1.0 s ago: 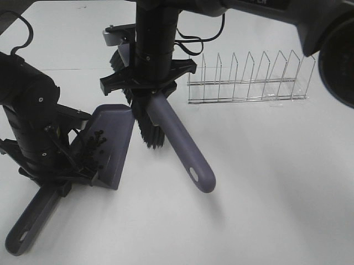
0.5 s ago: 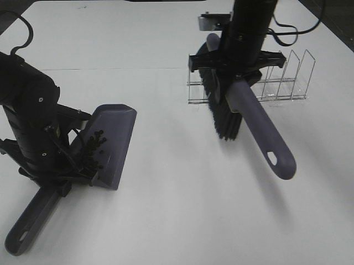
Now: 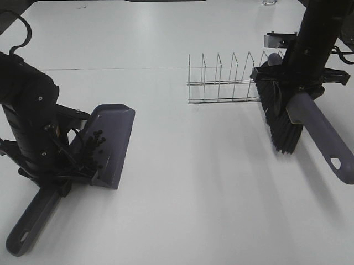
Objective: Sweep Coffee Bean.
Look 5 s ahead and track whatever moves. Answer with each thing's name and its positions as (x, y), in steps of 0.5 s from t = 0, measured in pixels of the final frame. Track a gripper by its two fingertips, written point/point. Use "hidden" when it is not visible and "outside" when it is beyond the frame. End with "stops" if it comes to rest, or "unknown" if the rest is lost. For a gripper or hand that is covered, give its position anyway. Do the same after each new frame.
purple-gray dustpan: (80, 168) (80, 169) (80, 169) (79, 170) (78, 173) (76, 175) (76, 175) (83, 168) (90, 161) (104, 144) (106, 144)
purple-gray brush with black bristles: (300, 116) (297, 123) (282, 109) (272, 98) (267, 92) (265, 92) (262, 95) stops
dark coffee beans: (90, 152) (90, 153) (89, 153) (89, 154) (87, 155) (86, 157) (86, 157) (91, 151) (97, 144) (110, 131) (111, 131)
left gripper: (45, 188)/(65, 195) (46, 190)/(66, 197) (46, 190)/(65, 197) (45, 191)/(65, 198) (43, 194)/(63, 200) (40, 197)/(61, 203) (40, 197)/(61, 203) (48, 189)/(68, 195) (58, 180)/(76, 185) (77, 161)/(95, 166) (61, 140)/(95, 145)
right gripper: (279, 113)/(304, 105) (278, 121)/(301, 113) (265, 107)/(287, 100) (257, 96)/(278, 90) (254, 89)/(275, 85) (250, 87)/(273, 84) (242, 80)/(272, 81) (252, 69)/(286, 72) (266, 57)/(303, 61) (295, 60)/(339, 65) (325, 52)/(352, 57)

